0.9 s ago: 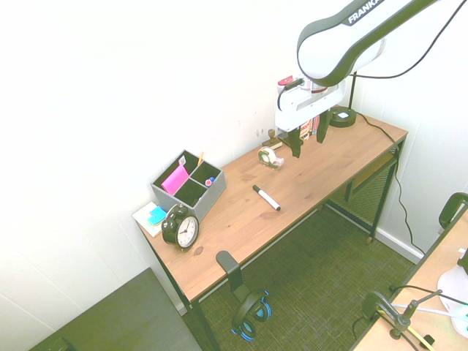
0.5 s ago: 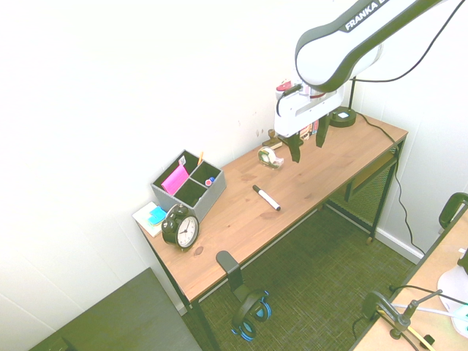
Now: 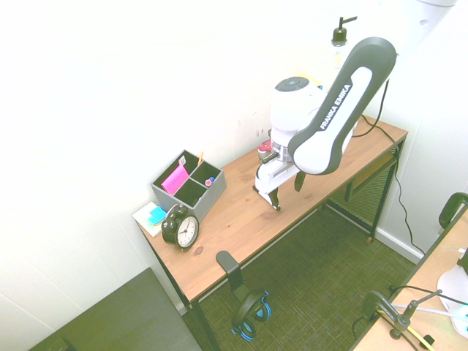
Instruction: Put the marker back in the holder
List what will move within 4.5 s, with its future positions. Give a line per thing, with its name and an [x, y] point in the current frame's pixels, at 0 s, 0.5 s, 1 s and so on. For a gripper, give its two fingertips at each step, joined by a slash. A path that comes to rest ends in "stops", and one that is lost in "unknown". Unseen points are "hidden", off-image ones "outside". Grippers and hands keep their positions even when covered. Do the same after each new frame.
white marker with black cap: [267, 197] [267, 197] [261, 201] [260, 202] [254, 199] [235, 196] [213, 194] [197, 194] [195, 199] [195, 202]
robot gripper: [276, 207]/[298, 191] [259, 207]/[279, 194] [253, 206]/[268, 197] [260, 205]/[268, 200] [254, 204]/[260, 201] [233, 201]/[241, 199] [209, 197]/[217, 196] [190, 195]/[200, 195] [184, 195]/[196, 197] [181, 195]/[194, 198]

